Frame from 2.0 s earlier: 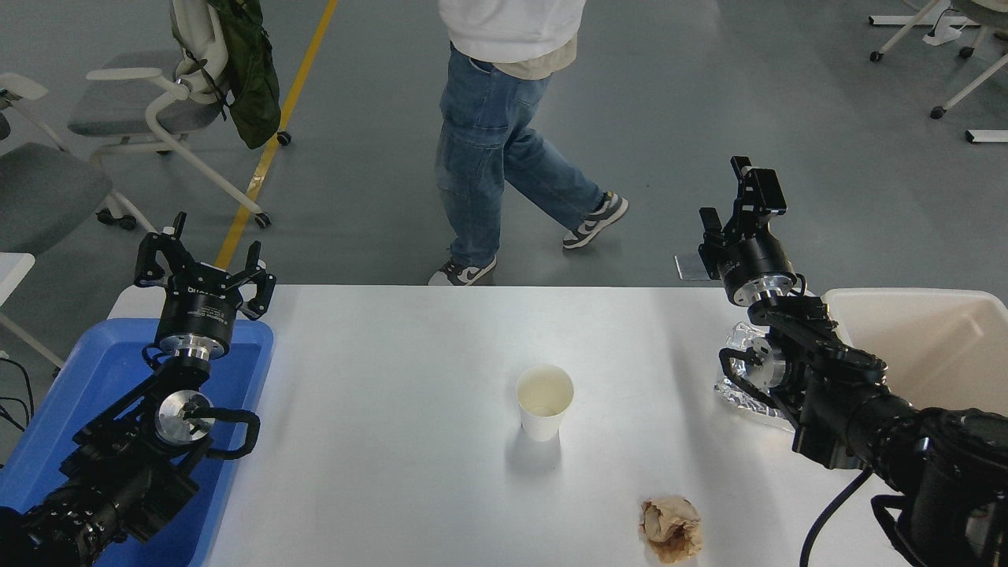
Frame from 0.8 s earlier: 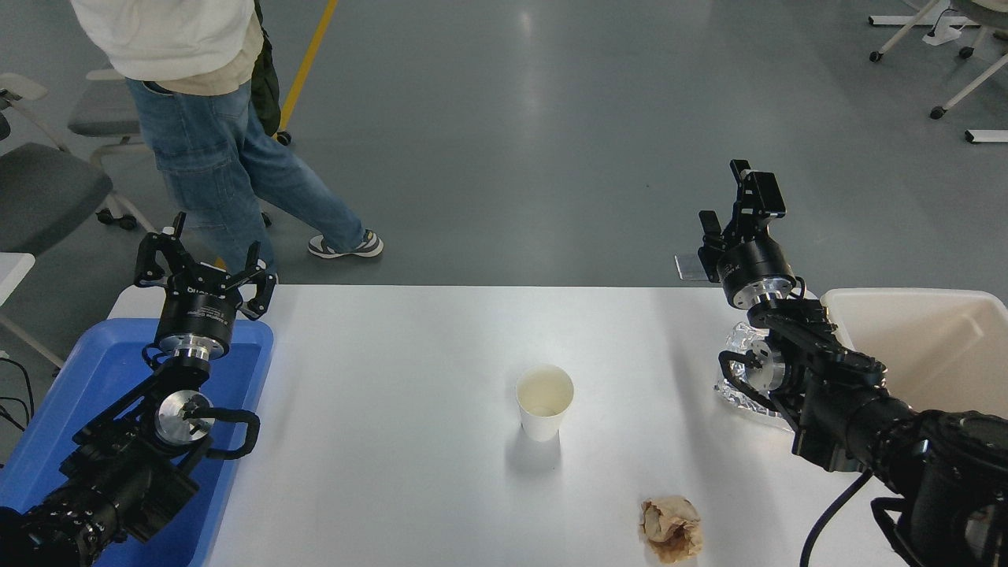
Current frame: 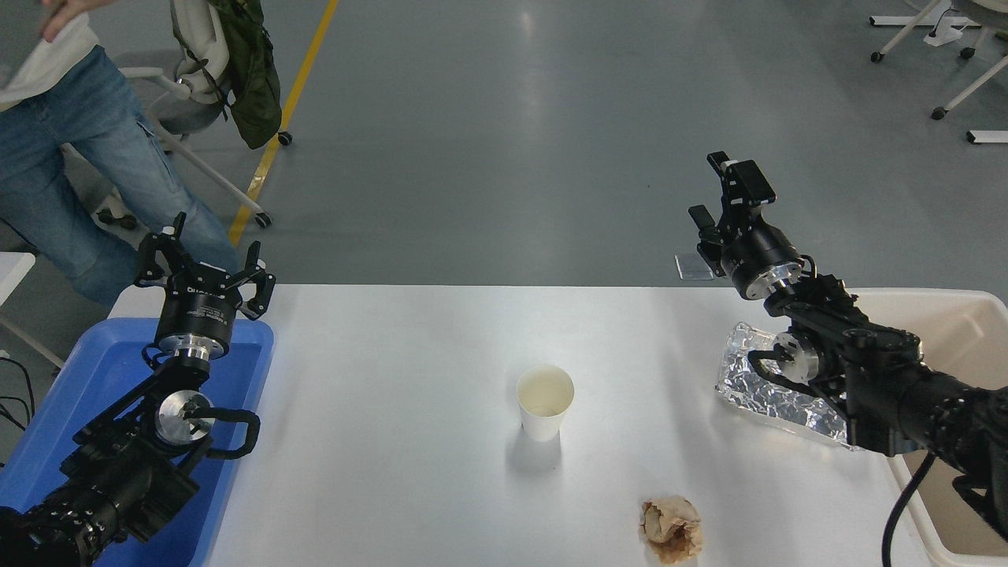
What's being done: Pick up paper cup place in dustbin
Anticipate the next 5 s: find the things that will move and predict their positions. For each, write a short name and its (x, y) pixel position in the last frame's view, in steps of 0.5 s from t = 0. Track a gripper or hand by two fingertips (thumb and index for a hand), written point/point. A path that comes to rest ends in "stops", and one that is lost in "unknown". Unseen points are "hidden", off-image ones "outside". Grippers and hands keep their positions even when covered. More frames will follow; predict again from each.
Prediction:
bystander's hand: (43, 3)/(44, 38) (60, 131)/(39, 166) (5, 99)/(4, 120) (13, 97)/(21, 121) (33, 96)/(28, 113) outside outside outside outside outside outside
robot's right gripper: (709, 157)/(693, 207) (663, 193)/(678, 239) (680, 234)/(725, 270) (717, 253)/(797, 261) (717, 243)/(804, 239) (621, 311)/(697, 302) (546, 354)/(612, 349) (565, 363)/(624, 366) (569, 373)/(628, 379) (555, 391)/(593, 398) (570, 407)/(570, 407)

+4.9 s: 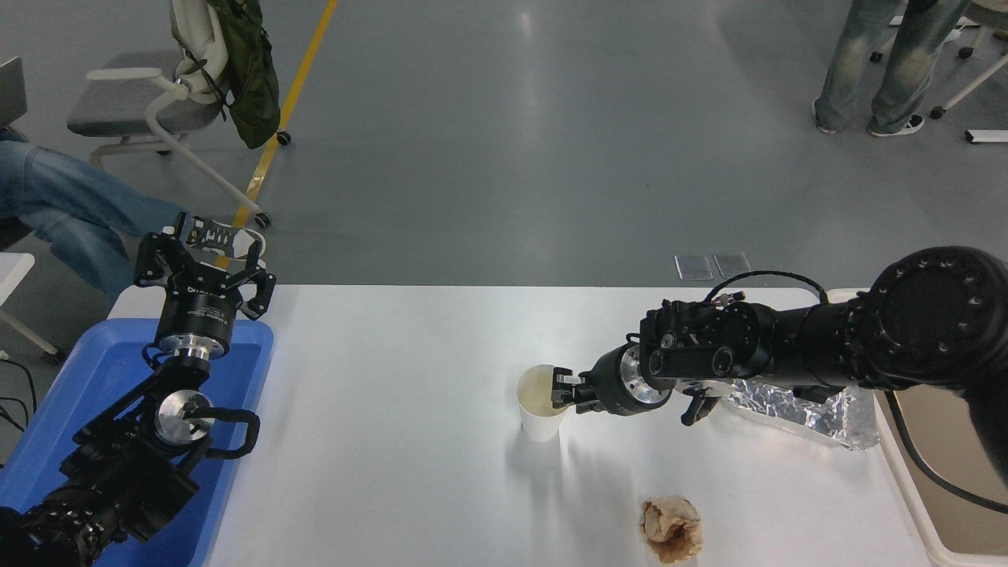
white paper cup: (545, 402) (540, 409) (560, 419) (635, 299) (709, 215) (880, 240) hidden (989, 398) (983, 405) hidden hidden
robot's right gripper: (570, 406)/(570, 406) (567, 413)/(567, 413) (589, 417)/(589, 417) (663, 310)/(663, 310) (723, 198)/(723, 198) (919, 205)/(919, 205) outside outside (1005, 417)/outside (1001, 394)/outside (953, 334)/outside

